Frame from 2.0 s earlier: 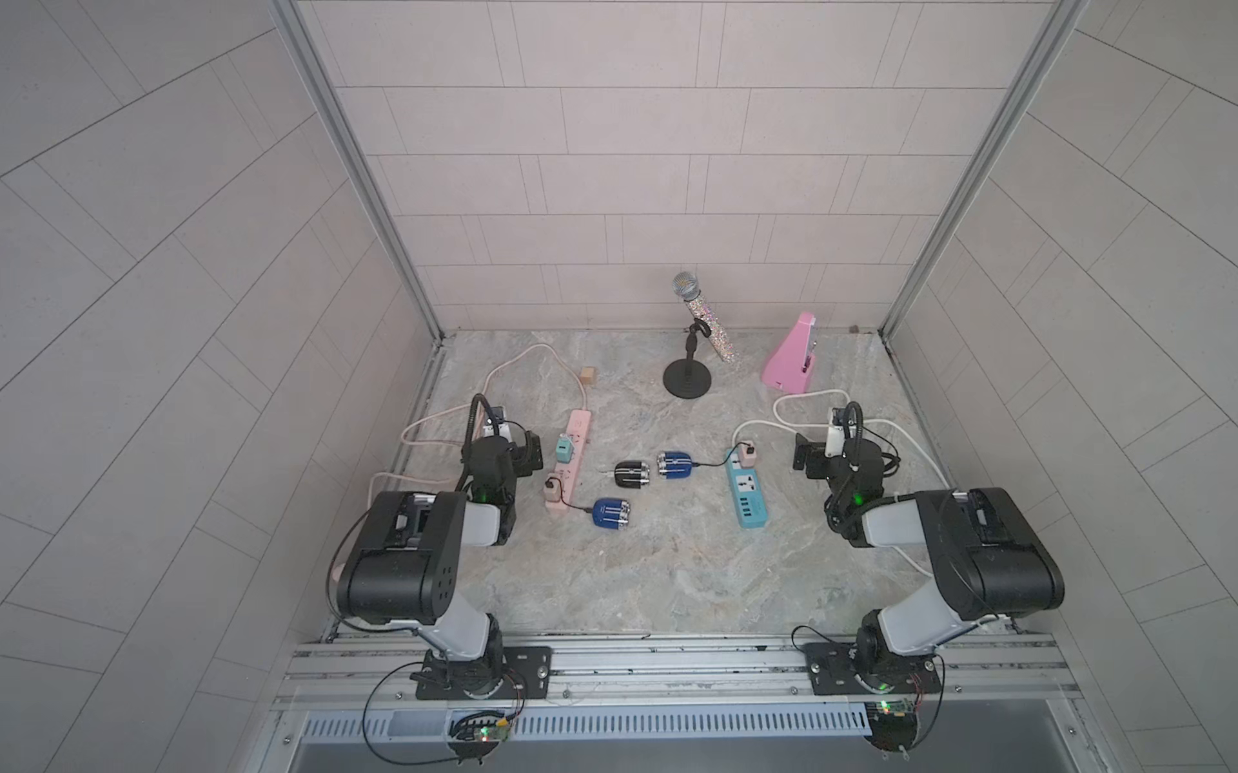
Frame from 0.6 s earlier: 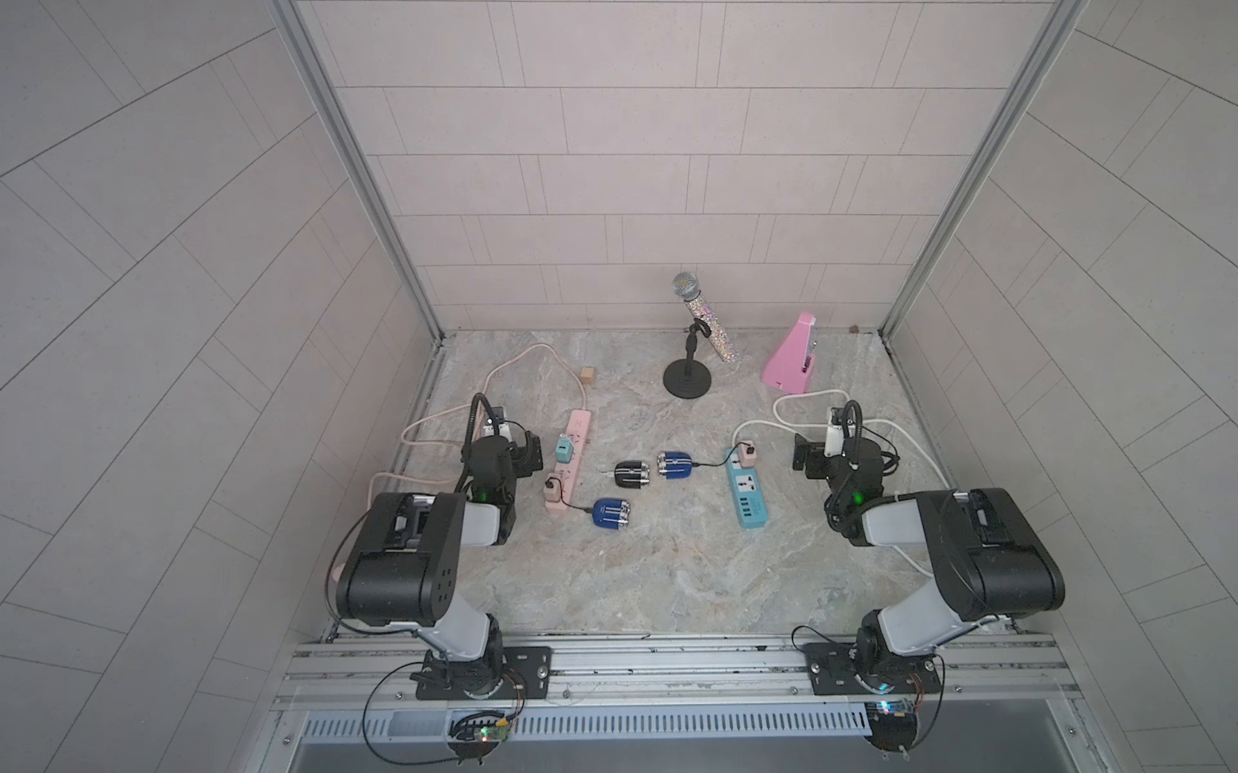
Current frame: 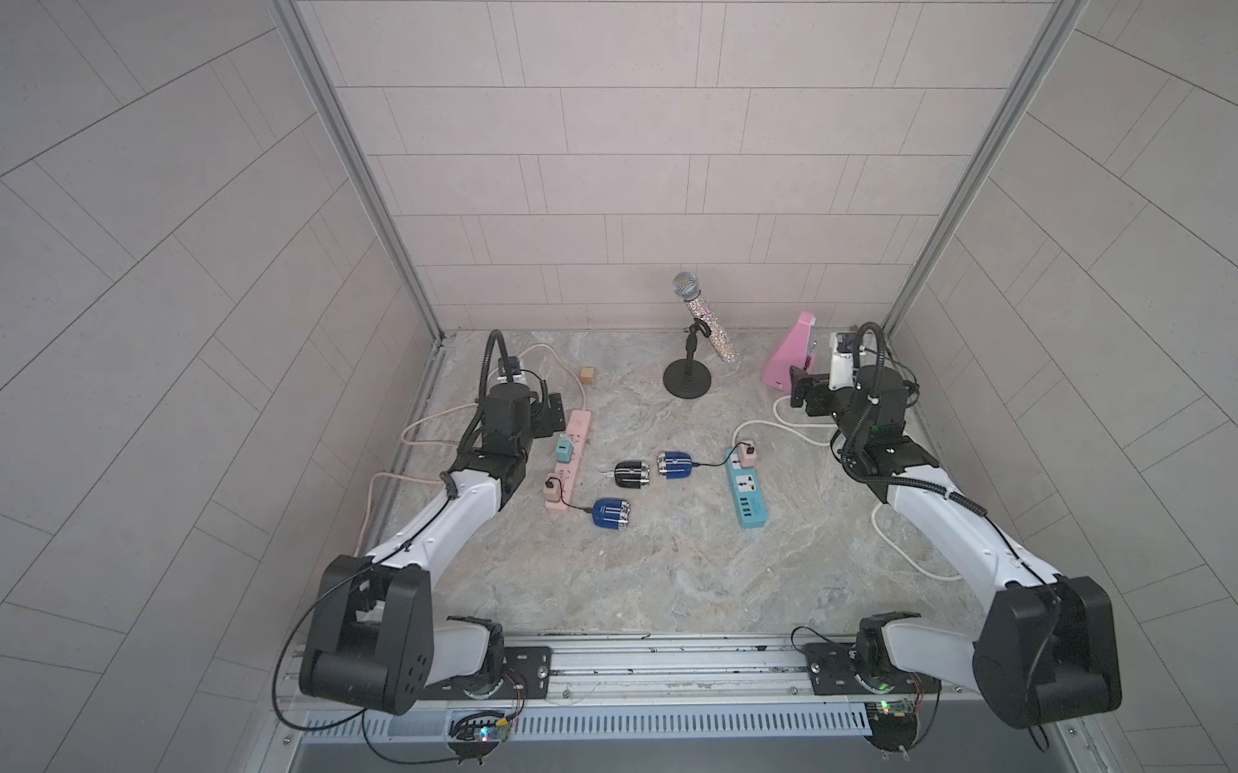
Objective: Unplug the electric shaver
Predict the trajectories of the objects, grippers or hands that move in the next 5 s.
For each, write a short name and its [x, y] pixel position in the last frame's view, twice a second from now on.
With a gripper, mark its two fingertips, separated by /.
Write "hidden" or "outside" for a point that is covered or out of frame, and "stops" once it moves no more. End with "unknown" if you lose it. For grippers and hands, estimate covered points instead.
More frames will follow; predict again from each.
left gripper: [540, 398]/[559, 396] [544, 419]/[564, 414] [542, 442]/[562, 435] [540, 457]/[559, 449] [540, 459]/[558, 451] [540, 460]/[558, 452] [542, 463]/[562, 455] [551, 467]/[570, 462] [562, 464]/[580, 463] [573, 462]/[589, 463] [583, 462]/[597, 466]
right gripper: [793, 371]/[812, 375] [703, 469]/[690, 451] [654, 519]/[633, 499] [629, 550]/[605, 535] [621, 548]/[598, 535] [620, 544]/[602, 532] [620, 537]/[608, 526] [627, 536]/[614, 524] [627, 530]/[615, 520] stops

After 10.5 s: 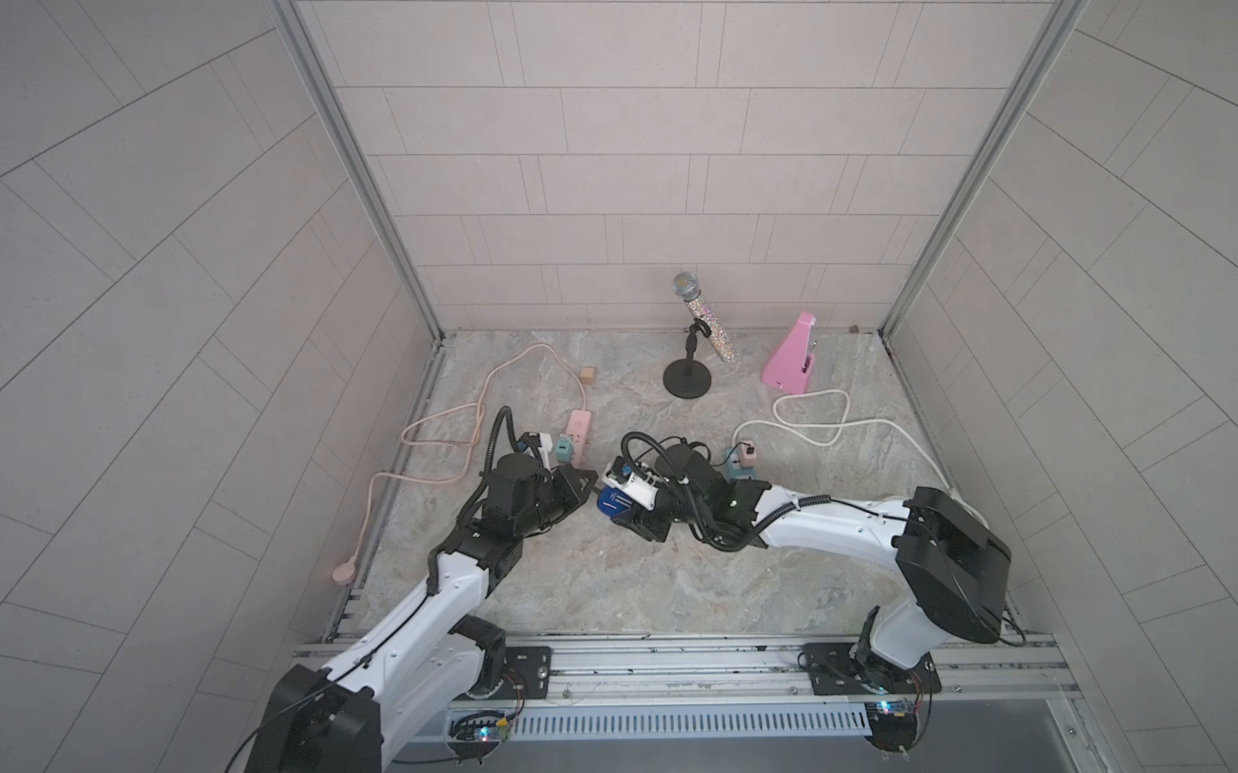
blue electric shaver: [615, 504] [619, 504] [621, 506] [625, 510] [652, 524] [653, 488] [654, 452] [656, 415] stops
right gripper: [625, 526]/[615, 516] [628, 527]/[619, 518] [631, 529]/[621, 520] [634, 533]/[625, 523] [660, 547]/[650, 535] [658, 508]/[647, 495] [656, 470]/[644, 454] [654, 431]/[640, 414] [654, 431]/[640, 414] [657, 434]/[641, 413] [662, 439]/[646, 417]

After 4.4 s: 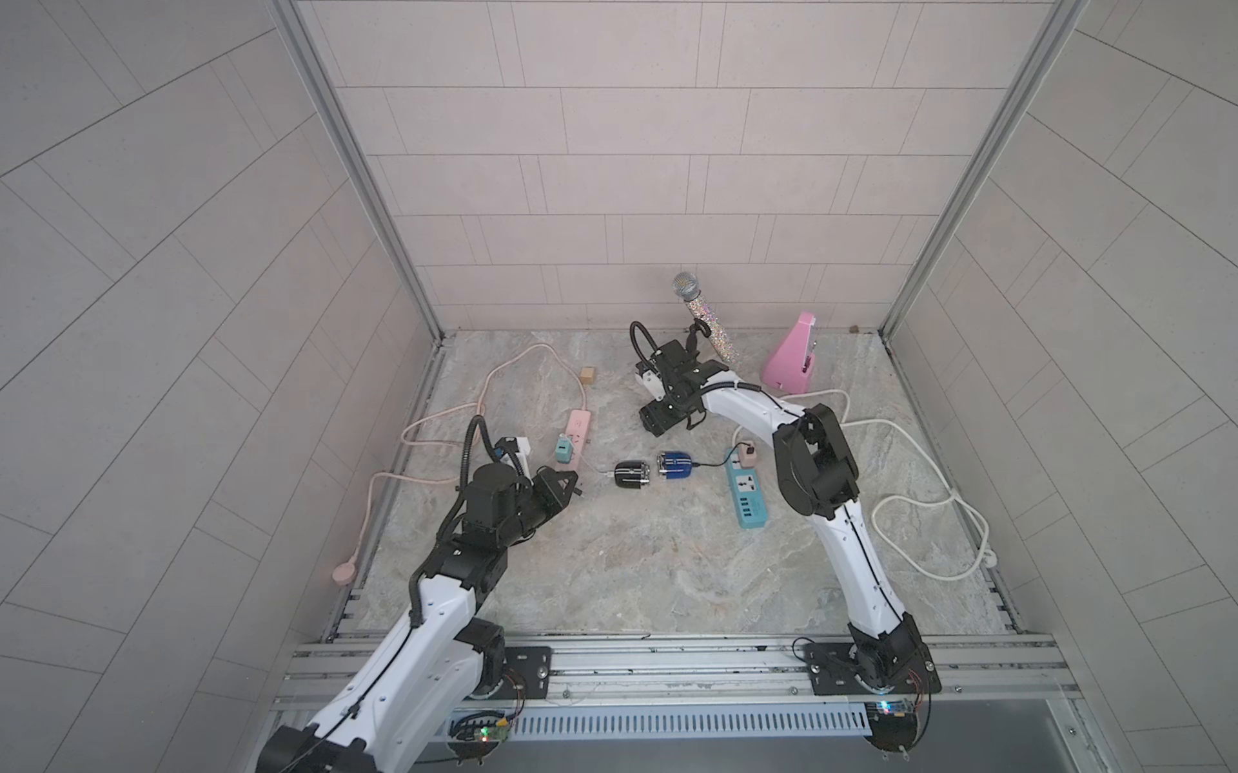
left gripper: [571, 472]/[578, 475] [573, 470]/[584, 477] [559, 475]/[576, 481] [534, 483]/[551, 485] [523, 489]/[540, 488] stops
right gripper: [656, 433]/[640, 412] [662, 439]/[646, 417] [649, 454]/[630, 433] [611, 500]/[586, 484] [591, 518]/[564, 505] [583, 518]/[557, 505] [576, 518]/[550, 506] [569, 515]/[545, 503] [566, 510]/[545, 499] [563, 505]/[547, 495] [559, 502]/[549, 495]

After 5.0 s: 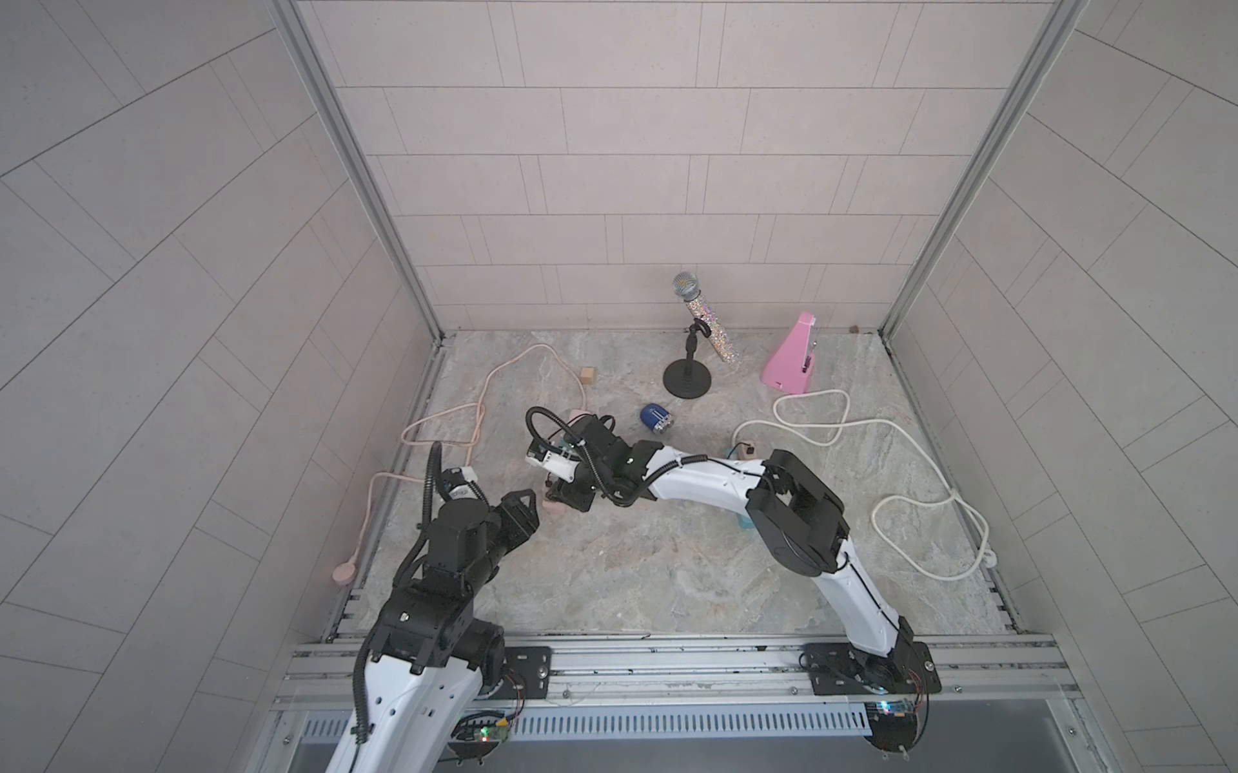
pink power strip: [567, 460] [584, 473] [597, 485] [601, 487] [602, 487] [603, 488] [604, 489] [602, 486] [596, 488] [575, 494] [578, 499]
right gripper: [559, 502]/[549, 495] [580, 517]/[570, 508] [595, 531]/[585, 521] [602, 544]/[591, 533] [600, 548]/[585, 531] [588, 550]/[571, 528] [588, 544]/[572, 524] [586, 537]/[572, 519] [588, 542]/[575, 525] [596, 550]/[581, 535] [619, 562]/[601, 543]

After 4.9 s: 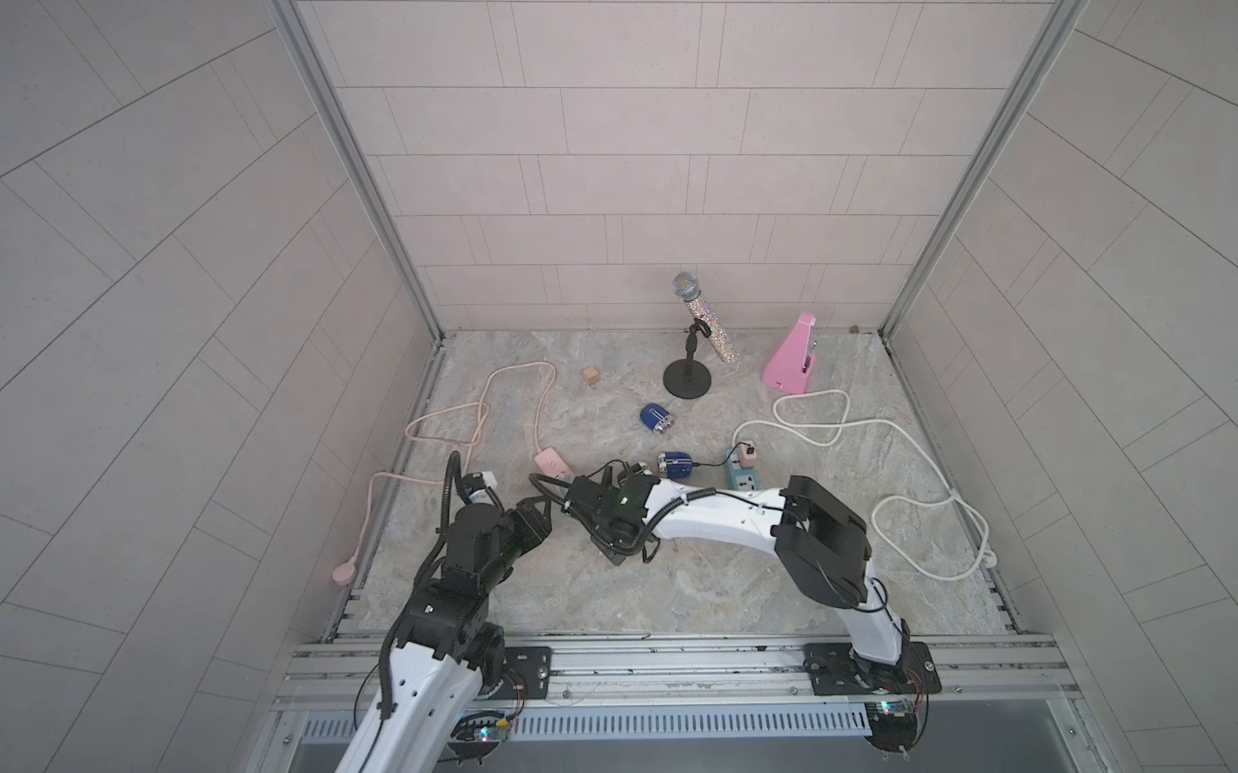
left gripper: [532, 499]/[549, 499] [536, 497]/[553, 491] [546, 491]/[562, 487] [556, 486]/[570, 483] stops
right gripper: [619, 564]/[602, 547] [621, 551]/[600, 526] [623, 553]/[600, 527] [625, 555]/[601, 528] [625, 557]/[600, 530] [614, 557]/[591, 531] [604, 558]/[582, 533] stops

